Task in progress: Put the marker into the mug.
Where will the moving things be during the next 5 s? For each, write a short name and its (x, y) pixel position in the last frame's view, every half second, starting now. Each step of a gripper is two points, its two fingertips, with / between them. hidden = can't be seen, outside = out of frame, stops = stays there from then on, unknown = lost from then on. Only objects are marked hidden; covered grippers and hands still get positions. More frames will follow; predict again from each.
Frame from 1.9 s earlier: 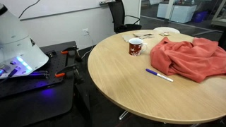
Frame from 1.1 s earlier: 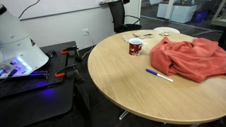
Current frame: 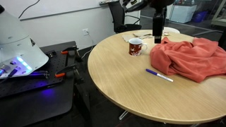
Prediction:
white marker with blue cap: (160, 75) (160, 75) (160, 75) (160, 75) (160, 75) (160, 75) (159, 76) (158, 76) (158, 76) (163, 61) (161, 39)
gripper: (158, 42)/(161, 30) (161, 57)/(168, 45) (161, 69)/(168, 58) (158, 77)/(165, 67) (160, 80)/(167, 69) (160, 83)/(168, 73) (160, 85)/(167, 74) (163, 84)/(166, 78) (165, 81)/(166, 80) (174, 65)/(174, 63) (173, 38)/(173, 37)

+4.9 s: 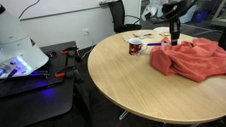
white marker with blue cap: (163, 44) (155, 24) (146, 16) (145, 16) (142, 18) (140, 17) (139, 17) (136, 19) (131, 19) (130, 20) (132, 17)
gripper: (175, 45)/(175, 44) (166, 22)/(164, 21) (157, 12)/(155, 11) (155, 12)/(154, 12) (153, 15)/(151, 15) (147, 14)/(145, 13) (146, 9)/(144, 8) (138, 11)/(136, 11) (132, 10)/(130, 10) (129, 10)/(127, 10) (128, 13)/(127, 13)

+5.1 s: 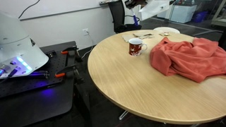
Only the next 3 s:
white marker with blue cap: (134, 16) (136, 18) (132, 28) (133, 31) (133, 34) (134, 37) (135, 42)
gripper: (131, 8)/(130, 9) (134, 9)/(132, 10) (130, 20)/(129, 20) (129, 20)/(128, 20) (131, 26)/(130, 26) (134, 30)/(130, 32) (138, 30)/(127, 34)

